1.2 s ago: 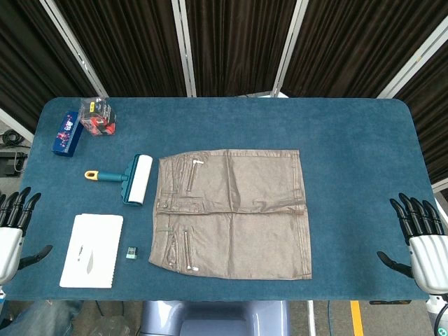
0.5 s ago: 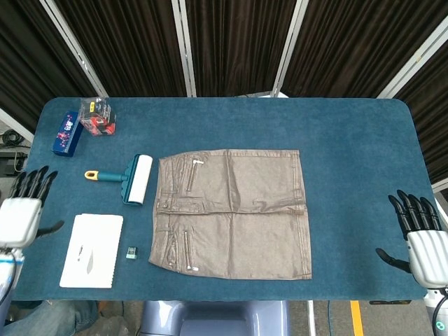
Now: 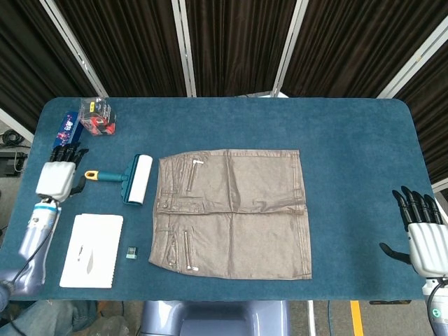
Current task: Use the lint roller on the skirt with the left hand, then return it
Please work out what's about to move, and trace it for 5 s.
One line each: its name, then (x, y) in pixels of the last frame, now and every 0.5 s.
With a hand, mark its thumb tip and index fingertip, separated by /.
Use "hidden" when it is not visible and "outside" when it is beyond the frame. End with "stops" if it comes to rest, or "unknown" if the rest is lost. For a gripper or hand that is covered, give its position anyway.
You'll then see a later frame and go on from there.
teal lint roller: (127, 179) (127, 179) (127, 179) (127, 179) (128, 178) (140, 178) (163, 184) (186, 195) (217, 210) (227, 217) (191, 197)
left robot hand: (84, 176)/(88, 150) (106, 183)/(109, 159) (116, 181)/(120, 163) (120, 181)/(123, 169) (121, 180)/(124, 171) (132, 179)/(136, 168) (154, 183)/(160, 170) (180, 192)/(186, 179) (214, 208)/(220, 195) (225, 215)/(232, 203) (190, 196)/(196, 184)
right robot hand: (380, 244)/(393, 190) (384, 244)/(398, 190) (386, 244)/(400, 190) (386, 243)/(401, 189) (386, 242)/(403, 188) (388, 240)/(406, 186) (393, 238)/(414, 185) (399, 237)/(423, 183) (405, 236)/(432, 183) (408, 236)/(436, 184) (404, 237)/(430, 184)

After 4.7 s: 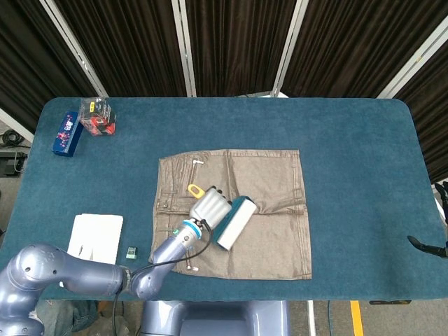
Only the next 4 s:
teal lint roller: (225, 217) (167, 184) (183, 193) (216, 211) (218, 216) (171, 193) (138, 187) (125, 186) (125, 187)
left robot hand: (224, 215)/(231, 203) (167, 183)/(172, 171) (181, 192)/(186, 180) (215, 210)/(219, 197) (217, 213)/(216, 196) (167, 195)/(173, 182) (133, 190)/(138, 178) (105, 188)/(113, 157) (80, 204)/(77, 154)
right robot hand: (407, 237)/(435, 184) (402, 238)/(426, 184) (399, 237)/(423, 183) (404, 237)/(430, 184) (403, 238)/(427, 185) (397, 240)/(418, 187) (391, 241)/(410, 188) (386, 244)/(403, 190) (387, 245)/(405, 191)

